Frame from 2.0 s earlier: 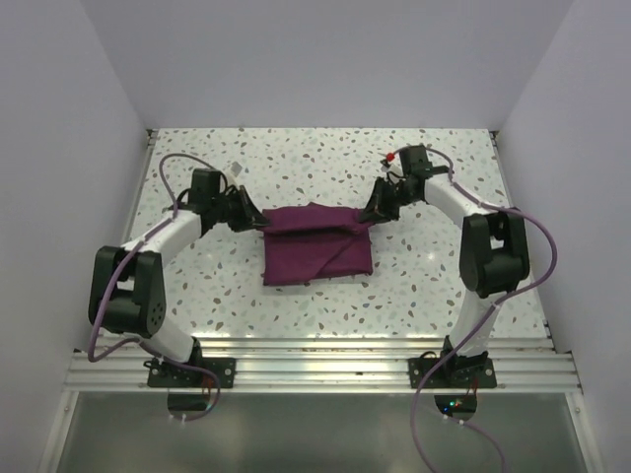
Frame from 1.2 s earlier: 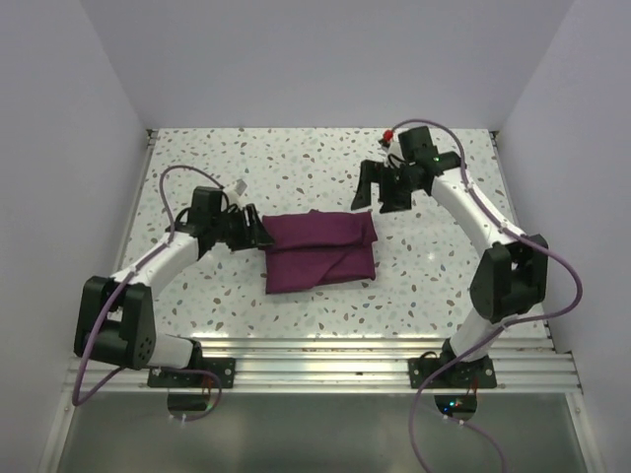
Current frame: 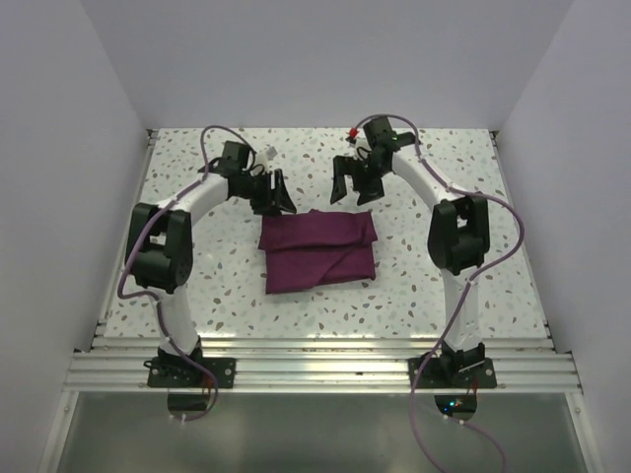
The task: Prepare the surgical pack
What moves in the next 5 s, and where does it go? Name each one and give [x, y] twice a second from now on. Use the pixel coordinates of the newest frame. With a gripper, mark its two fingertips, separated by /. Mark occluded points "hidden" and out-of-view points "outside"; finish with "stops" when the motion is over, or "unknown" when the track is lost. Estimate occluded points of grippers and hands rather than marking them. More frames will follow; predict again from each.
maroon folded cloth: [318, 250] [318, 250] [320, 252] [321, 255] [318, 258] [314, 261] stops
robot's left gripper: [283, 214]/[296, 211] [290, 224]/[292, 224] [293, 249]/[293, 249] [286, 285]/[294, 286] [281, 245]/[297, 246] [283, 226]/[301, 225] [294, 235]/[310, 238] [279, 161]/[279, 161] [293, 208]/[293, 208] [275, 245]/[275, 245] [276, 213]/[295, 216]
robot's right gripper: [332, 203]/[357, 204] [339, 201]/[364, 205] [347, 204]/[372, 209] [339, 218]/[363, 223] [317, 228]/[336, 233] [340, 294]/[360, 298] [367, 273]/[385, 283] [382, 294]/[382, 294] [361, 291]/[361, 291] [351, 266]/[351, 266] [370, 251]/[394, 262]

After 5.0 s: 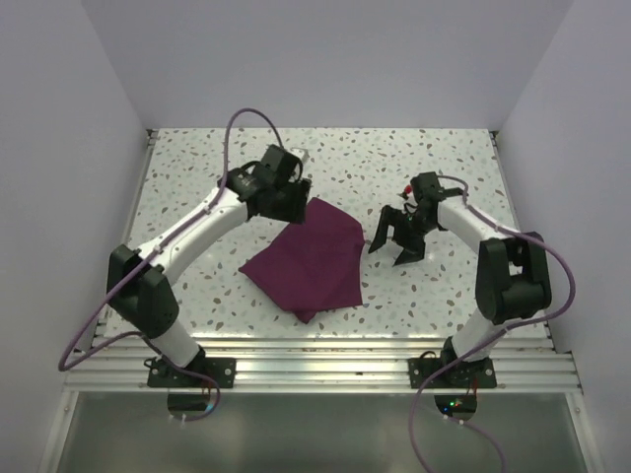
robot's left gripper: [282, 215]/[302, 219] [317, 276]/[338, 288] [310, 292]/[326, 303] [317, 292]/[322, 295] [321, 286]/[321, 286] [323, 275]/[323, 275] [325, 276]/[325, 276] [328, 277]/[328, 277] [336, 279]/[336, 279] stops
robot's right gripper: [370, 252]/[394, 263] [376, 264]/[402, 275] [378, 274]/[404, 284] [376, 276]/[401, 287] [363, 281]/[377, 292] [347, 266]/[351, 270] [333, 269]/[333, 269] [322, 260]/[322, 260] [346, 251]/[346, 251] [354, 257]/[354, 257] [343, 276]/[343, 276]

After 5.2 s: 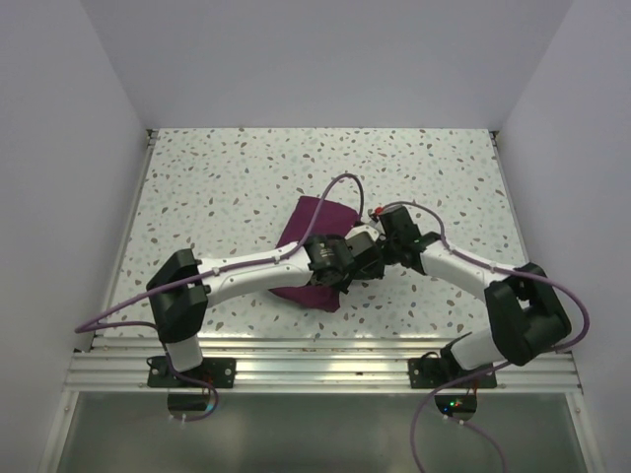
maroon folded cloth: [313, 256] [313, 257] [313, 257] [313, 257] [313, 257] [313, 258] [314, 258] [315, 258] [315, 258] [317, 254] [317, 238]
robot's left gripper: [338, 280]/[338, 280] [339, 281]/[339, 281] [339, 284]/[341, 285] [329, 253]/[345, 260] [332, 262]/[332, 262] [338, 264]/[338, 264] [308, 267]/[308, 267] [274, 301]/[274, 301] [260, 305]/[260, 305] [272, 298]/[272, 298] [271, 260]/[271, 260]
robot's right gripper: [341, 277]/[341, 277] [330, 274]/[330, 274] [357, 259]/[357, 259] [354, 228]/[354, 228] [340, 246]/[340, 246] [340, 237]/[340, 237] [335, 270]/[335, 270] [337, 291]/[337, 291] [359, 261]/[359, 261] [368, 287]/[368, 287] [335, 282]/[335, 282]

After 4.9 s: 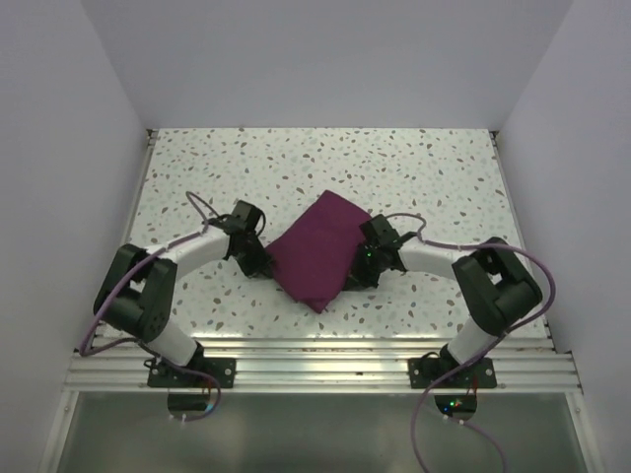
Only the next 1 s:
maroon folded cloth: [319, 249] [313, 209] [308, 206]
robot's left gripper: [271, 275]/[271, 275] [269, 218]/[269, 218] [243, 209]/[256, 204]
robot's right gripper: [342, 288]/[342, 288] [318, 261]/[318, 261] [328, 268]/[328, 268]

